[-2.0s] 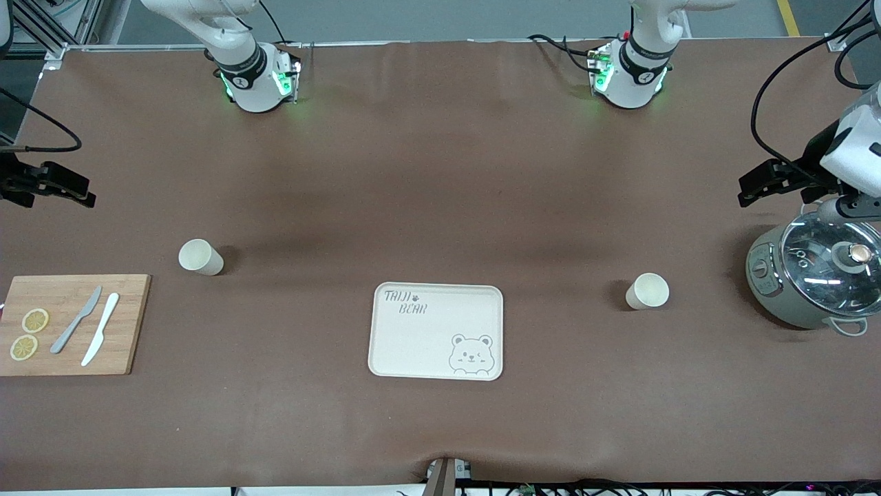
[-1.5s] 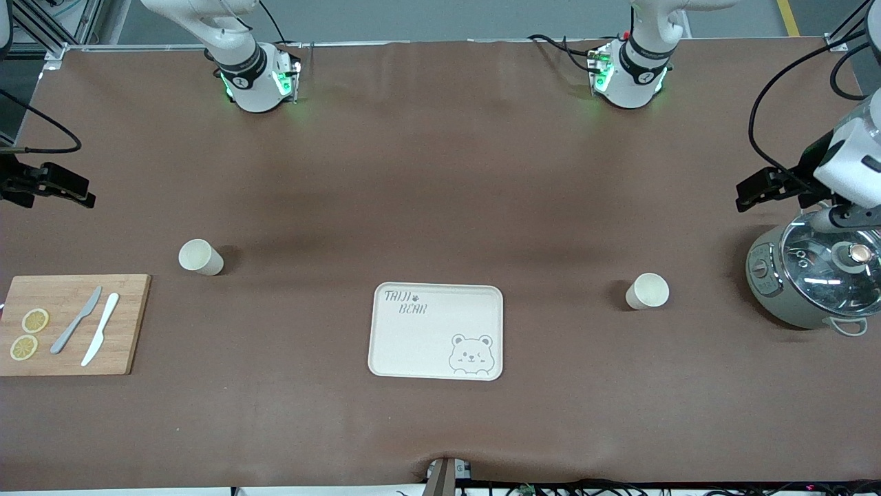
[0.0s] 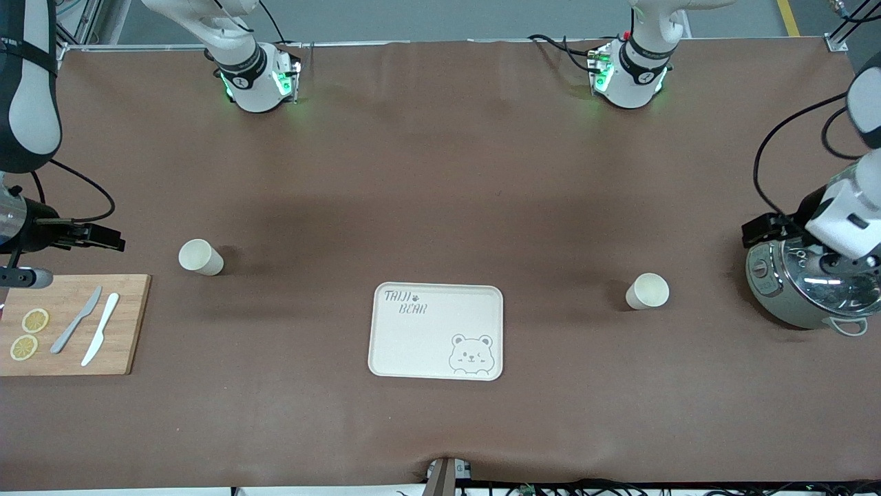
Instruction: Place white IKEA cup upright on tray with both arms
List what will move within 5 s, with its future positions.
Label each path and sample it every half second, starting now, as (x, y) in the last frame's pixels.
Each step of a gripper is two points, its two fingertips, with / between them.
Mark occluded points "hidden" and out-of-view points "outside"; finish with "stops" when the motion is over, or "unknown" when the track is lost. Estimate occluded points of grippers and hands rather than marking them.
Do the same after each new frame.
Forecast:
white cup: (201, 258) (201, 258) (201, 258) (201, 258) (201, 261) (201, 271) (221, 285) (288, 303) (350, 310) (383, 306) (385, 310)
white cup: (647, 291) (647, 291) (647, 291) (646, 291) (637, 294) (619, 301) (590, 305) (538, 304) (496, 304) (486, 304) (485, 304)
robot's left gripper: (746, 244)/(800, 242) (687, 269)/(730, 269) (667, 282)/(698, 281) (653, 294)/(675, 294) (656, 294)/(657, 295) (648, 302)/(649, 302) (602, 305)/(604, 305) (550, 306)/(551, 305) (504, 300)/(506, 299) (495, 302)/(501, 300) (501, 326)/(533, 314)
robot's right gripper: (72, 245)/(121, 246) (110, 267)/(153, 269) (146, 257)/(184, 258) (165, 253)/(192, 254) (184, 253)/(186, 254) (174, 257)/(175, 257) (199, 279)/(200, 279) (271, 301)/(272, 302) (344, 298)/(345, 299) (377, 294)/(378, 295) (372, 295)/(383, 304)

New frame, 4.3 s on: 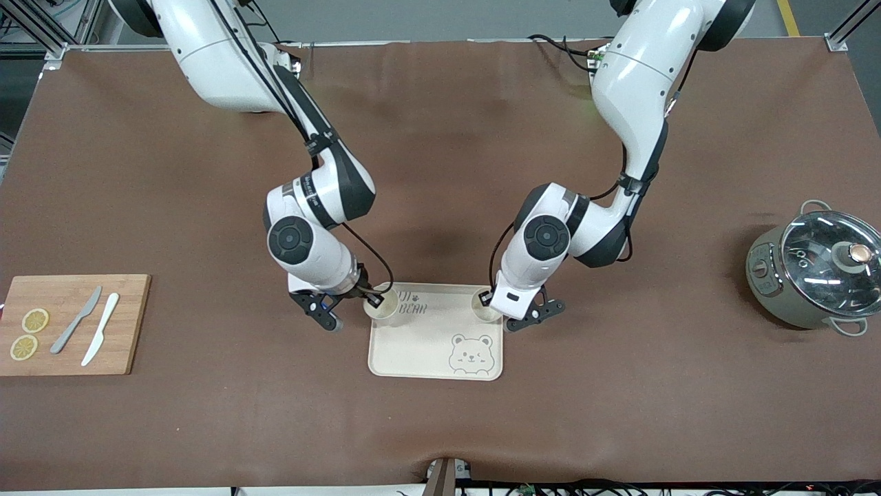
robot's left gripper: (499, 301)/(500, 300) (492, 316)/(515, 307) (553, 334)/(594, 319) (621, 282)/(670, 264) (663, 268)/(719, 263) (731, 264)/(791, 270) (744, 248)/(800, 253) (734, 240)/(790, 245) (722, 232)/(779, 239) (732, 214)/(794, 219) (727, 185)/(788, 190)
robot's right gripper: (370, 294)/(371, 295) (376, 296)/(381, 299) (364, 294)/(390, 314) (303, 277)/(335, 303) (200, 247)/(237, 268) (96, 207)/(145, 217) (43, 167)/(101, 167) (19, 168)/(79, 164) (22, 163)/(83, 159) (15, 162)/(77, 159) (11, 161)/(74, 159)

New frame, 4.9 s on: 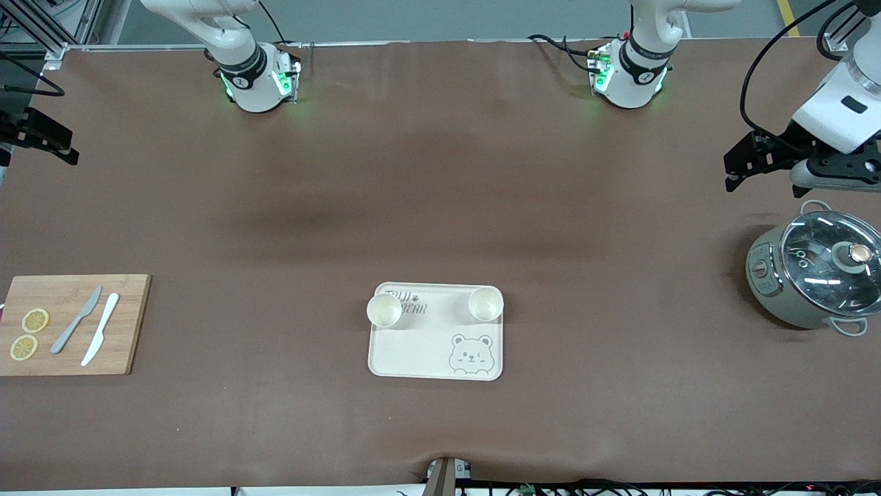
robot's left gripper: (730, 188)/(792, 193) (727, 173)/(786, 178) (720, 170)/(776, 171) (722, 170)/(778, 169) (722, 180)/(777, 179) (720, 183)/(776, 182) (722, 183)/(779, 182) (724, 183)/(780, 182) (723, 183)/(779, 182) (726, 179)/(783, 178) (730, 177)/(787, 175)

